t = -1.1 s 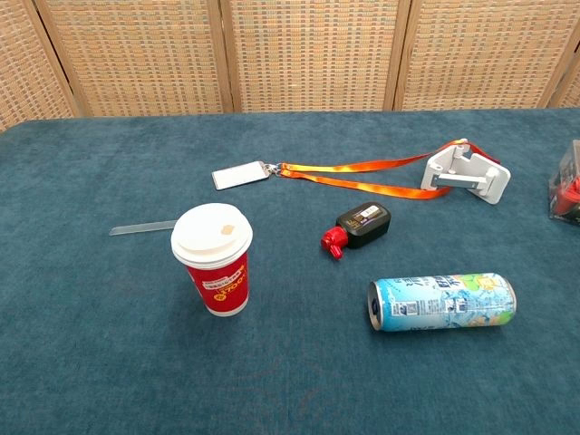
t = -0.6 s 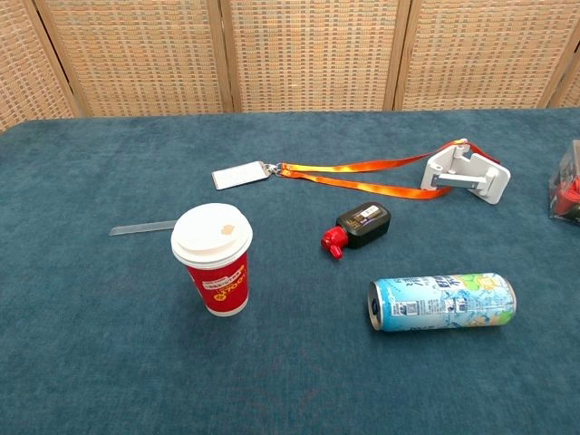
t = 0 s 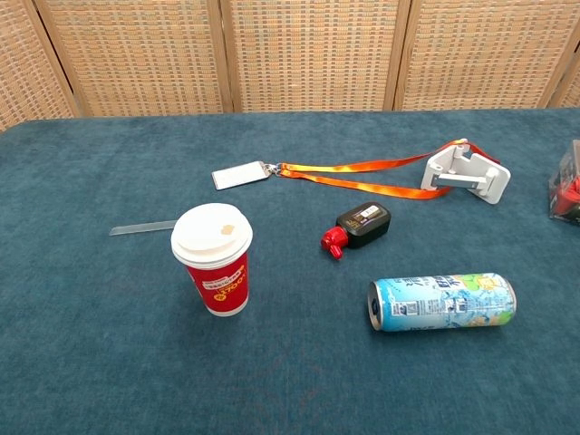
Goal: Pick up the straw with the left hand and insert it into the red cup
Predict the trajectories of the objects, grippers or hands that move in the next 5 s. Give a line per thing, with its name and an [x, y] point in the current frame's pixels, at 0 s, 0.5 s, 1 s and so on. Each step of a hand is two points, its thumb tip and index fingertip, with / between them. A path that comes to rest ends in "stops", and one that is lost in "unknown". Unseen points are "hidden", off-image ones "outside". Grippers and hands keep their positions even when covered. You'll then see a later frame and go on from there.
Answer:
translucent plastic straw: [169, 225] [169, 225] [169, 225] [169, 225] [169, 225] [169, 225] [169, 225] [169, 225] [169, 227] [164, 184] [191, 89]
left robot hand: outside [0, 186]/[19, 127] [66, 194]/[92, 152] [117, 199]/[130, 176] [148, 210]/[154, 197] [168, 213]/[172, 202] [178, 220]/[182, 210] [183, 228]/[188, 218] [178, 233]/[181, 224] [179, 187]/[182, 180] [197, 90]/[201, 82]

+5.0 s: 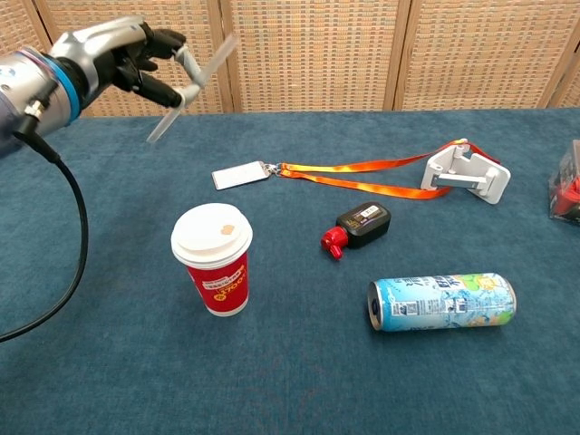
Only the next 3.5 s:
translucent plastic straw: [191, 89] [205, 7] [210, 65] [191, 103] [203, 115] [215, 125] [219, 144] [222, 200]
left robot hand: [197, 90]/[201, 82] [203, 0]/[212, 0] [208, 58]/[223, 46] [190, 101]/[203, 91] [203, 120]/[215, 109] [215, 132]/[227, 122] [220, 150]/[230, 140] [218, 173]/[233, 127]

